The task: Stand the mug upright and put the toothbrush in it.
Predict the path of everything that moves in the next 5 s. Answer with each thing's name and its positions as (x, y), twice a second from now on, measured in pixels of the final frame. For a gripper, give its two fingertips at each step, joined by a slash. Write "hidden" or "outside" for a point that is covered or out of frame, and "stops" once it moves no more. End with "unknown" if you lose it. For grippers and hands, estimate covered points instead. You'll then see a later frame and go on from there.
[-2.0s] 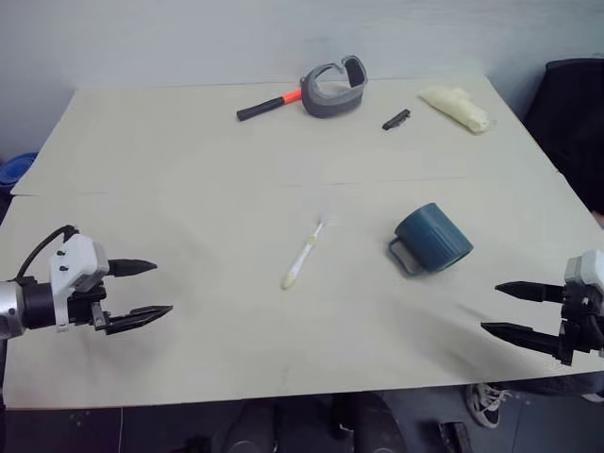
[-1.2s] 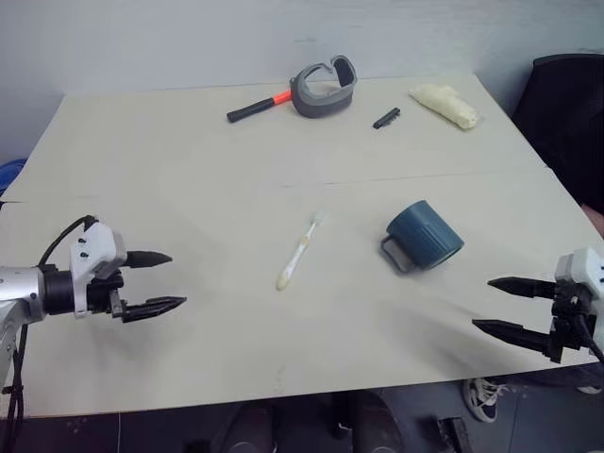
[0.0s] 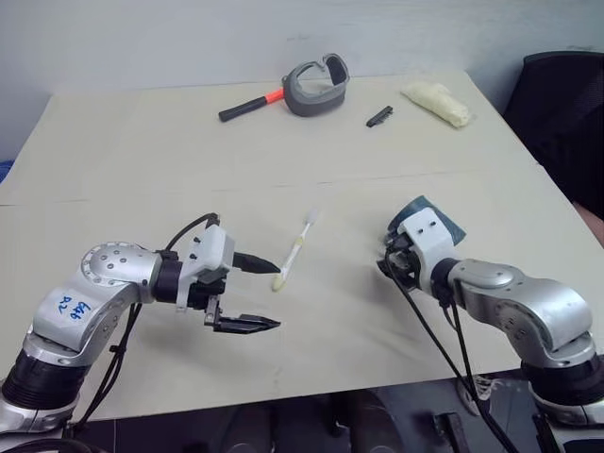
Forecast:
dark teal mug: (424, 231) (399, 221) (347, 202) (352, 229) (378, 240) (393, 232) (402, 233) (408, 234) (413, 235) (418, 237) (420, 237)
white and yellow toothbrush: (295, 251) (291, 251) (288, 251) (289, 251) (291, 250) (289, 251) (295, 251) (299, 250) (314, 239) (363, 187) (434, 143)
left gripper: (281, 271)/(281, 324) (280, 264)/(281, 316) (259, 249)/(266, 299) (252, 241)/(257, 290) (276, 236)/(279, 284) (284, 229)/(290, 274) (290, 227)/(296, 267) (301, 227)/(309, 257) (324, 220)/(334, 240) (375, 171)/(381, 183) (444, 129)/(451, 137)
right gripper: (389, 244)/(377, 261) (369, 236)/(361, 247) (323, 217)/(313, 224) (328, 243)/(316, 252) (361, 261)/(332, 288) (375, 253)/(341, 281) (403, 254)/(369, 287) (429, 247)/(396, 288) (442, 243)/(412, 292) (472, 235)/(437, 278) (501, 230)/(462, 268)

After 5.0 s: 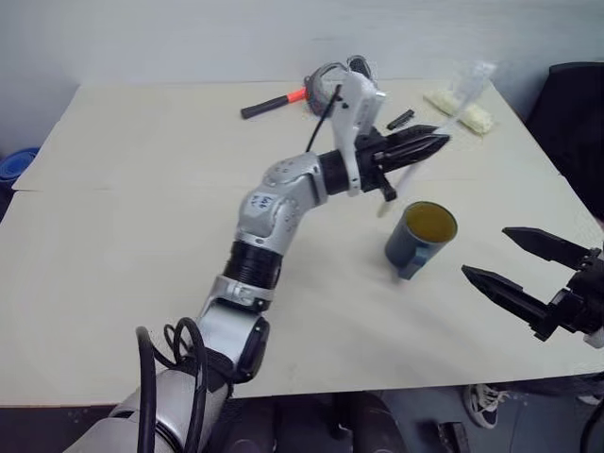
white and yellow toothbrush: (434, 143) (462, 158) (393, 232) (351, 240) (359, 239) (359, 239) (370, 220) (397, 173) (425, 126) (467, 120) (462, 167)
left gripper: (444, 129)/(451, 137) (471, 144)/(480, 153) (425, 134)/(445, 157) (349, 172)/(363, 197) (312, 221)/(334, 246) (348, 219)/(360, 239) (373, 205)/(377, 215) (401, 161)/(406, 168) (429, 118)/(435, 122) (470, 118)/(476, 124) (460, 168)/(465, 176)
right gripper: (501, 230)/(462, 268) (503, 230)/(462, 265) (492, 217)/(453, 251) (474, 220)/(441, 253) (454, 248)/(428, 290) (448, 246)/(417, 292) (457, 243)/(422, 289) (487, 238)/(449, 279) (518, 233)/(476, 269) (542, 228)/(495, 262) (540, 229)/(494, 263)

